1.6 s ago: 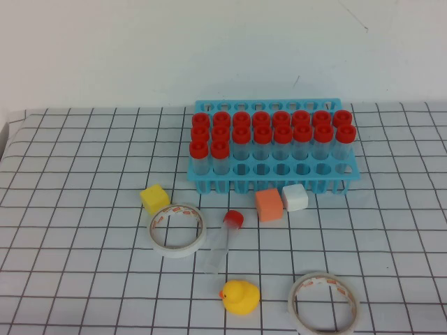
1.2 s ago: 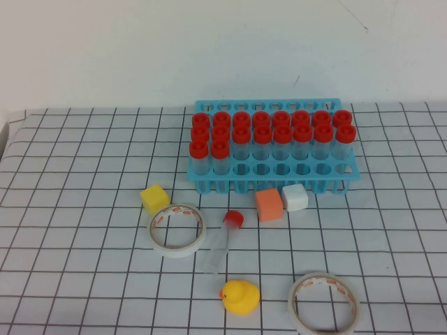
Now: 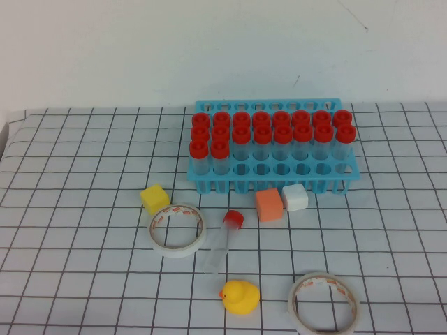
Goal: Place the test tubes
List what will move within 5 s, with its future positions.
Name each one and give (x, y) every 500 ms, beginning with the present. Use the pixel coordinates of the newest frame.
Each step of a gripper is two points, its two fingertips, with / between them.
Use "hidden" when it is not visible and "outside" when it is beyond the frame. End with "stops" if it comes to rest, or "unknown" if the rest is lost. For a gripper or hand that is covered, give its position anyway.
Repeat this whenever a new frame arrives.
clear test tube with red cap: (223, 242) (223, 242) (223, 242) (223, 242) (223, 242) (223, 242) (223, 242) (223, 242) (224, 243) (224, 239) (203, 219)
left gripper: outside outside outside (83, 245)/(91, 255) (146, 247)/(168, 264) (188, 242)/(220, 260) (202, 240)/(237, 253) (207, 244)/(242, 254) (210, 246)/(237, 256) (211, 241)/(224, 251) (187, 228)/(206, 241)

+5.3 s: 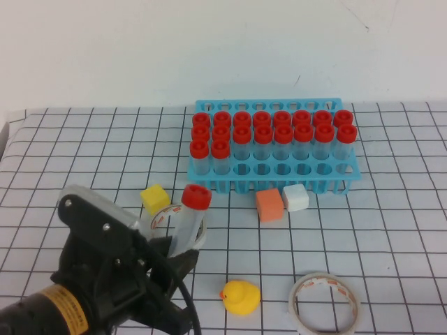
clear test tube with red cap: (186, 228) (224, 209) (258, 209) (271, 223) (274, 226) (275, 226) (275, 225) (305, 214) (334, 227) (341, 254) (341, 252)
left gripper: (170, 241)/(196, 255) (212, 222)/(239, 233) (247, 221)/(274, 233) (260, 234)/(286, 247) (261, 238)/(290, 253) (261, 238)/(291, 253) (261, 233)/(292, 255) (217, 234)/(236, 249) (127, 262)/(139, 273) (57, 304)/(71, 318) (44, 321)/(59, 334)
right gripper: outside outside (402, 223)/(415, 195) (299, 209)/(309, 173) (255, 212)/(265, 180) (246, 207)/(255, 184) (246, 206)/(254, 185) (274, 196)/(282, 171) (300, 213)/(305, 184) (305, 244)/(307, 212) (305, 240)/(307, 210)

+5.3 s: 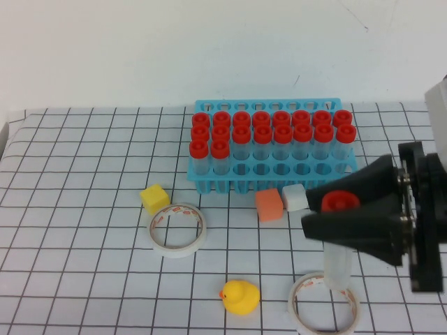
clear test tube with red cap: (338, 239) (343, 188) (336, 145) (275, 129) (258, 138) (242, 146) (242, 149) (242, 151) (241, 153) (241, 158) (241, 158)
right gripper: (302, 226)/(307, 198) (309, 166)/(323, 147) (316, 134)/(320, 110) (258, 107)/(277, 97) (240, 118)/(257, 107) (221, 130)/(236, 117) (223, 133)/(238, 121) (223, 134)/(242, 121) (251, 107)/(268, 95) (298, 60)/(309, 53) outside

